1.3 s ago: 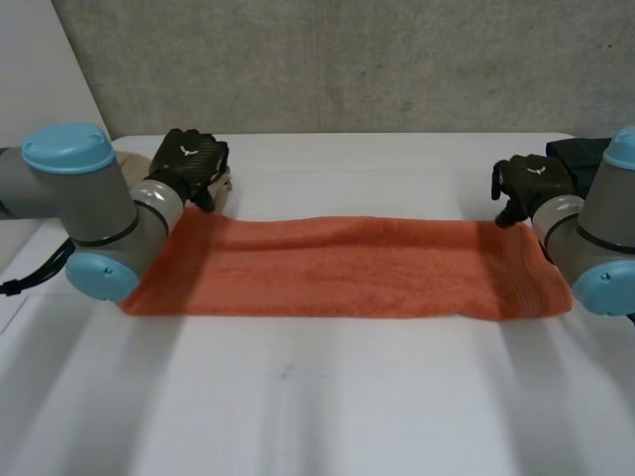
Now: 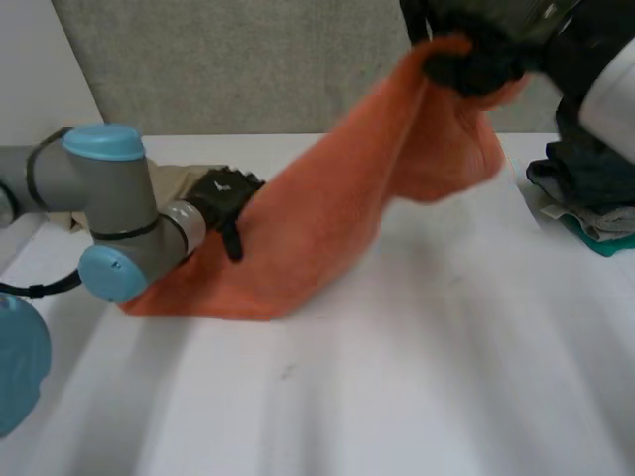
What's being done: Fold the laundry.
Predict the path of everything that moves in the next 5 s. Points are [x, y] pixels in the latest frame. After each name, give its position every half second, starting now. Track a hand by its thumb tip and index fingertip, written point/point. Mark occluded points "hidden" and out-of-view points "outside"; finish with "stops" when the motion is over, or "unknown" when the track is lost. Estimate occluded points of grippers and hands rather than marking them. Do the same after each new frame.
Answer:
orange towel: [332, 203] [332, 215] [332, 226] [332, 234] [332, 242] [335, 250] [352, 209] [366, 59] [344, 237] [352, 240] [352, 240]
left black-gloved robot hand: [235, 258]/[261, 192] [234, 254]/[249, 202] [233, 250]/[236, 212] [212, 258]/[219, 222] [191, 266]/[203, 232] [169, 257]/[185, 224] [151, 193]/[168, 160] outside [201, 281]/[221, 237] [165, 275]/[193, 221] [149, 289]/[174, 244]
right black-gloved robot hand: [428, 67]/[420, 44] [451, 144]/[440, 118] [475, 221]/[460, 192] [497, 231]/[482, 203] [519, 240]/[504, 213] [549, 231]/[535, 204] [600, 162]/[585, 134] outside [530, 276]/[512, 239] [540, 268]/[516, 216] [523, 305]/[499, 264]

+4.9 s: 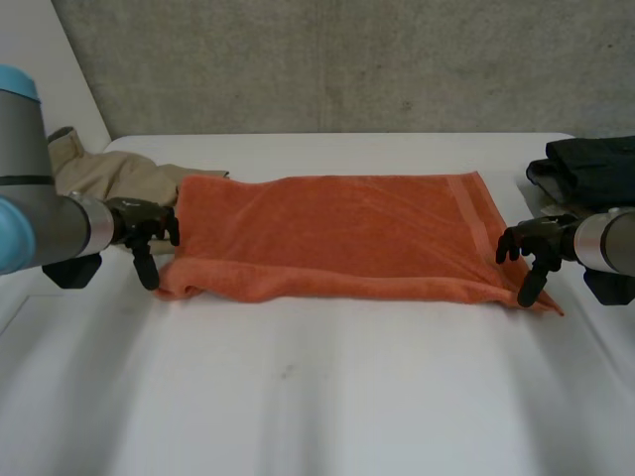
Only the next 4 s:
orange towel: [352, 240] [352, 240] [362, 238] [372, 236] [374, 244] [372, 264] [378, 243] [373, 60] [339, 203]
left black-gloved robot hand: [152, 287]/[176, 243] [140, 296]/[168, 249] [150, 298]/[171, 266] [160, 301]/[175, 283] [171, 302]/[194, 260] [155, 296]/[173, 272] [123, 280]/[142, 259] outside [142, 245]/[153, 218]
right black-gloved robot hand: [524, 302]/[500, 261] [516, 316]/[496, 279] [548, 242]/[537, 214] [579, 168]/[577, 150] [570, 190]/[565, 171] [584, 240]/[569, 216] [597, 300]/[557, 270] outside [537, 238]/[520, 203]

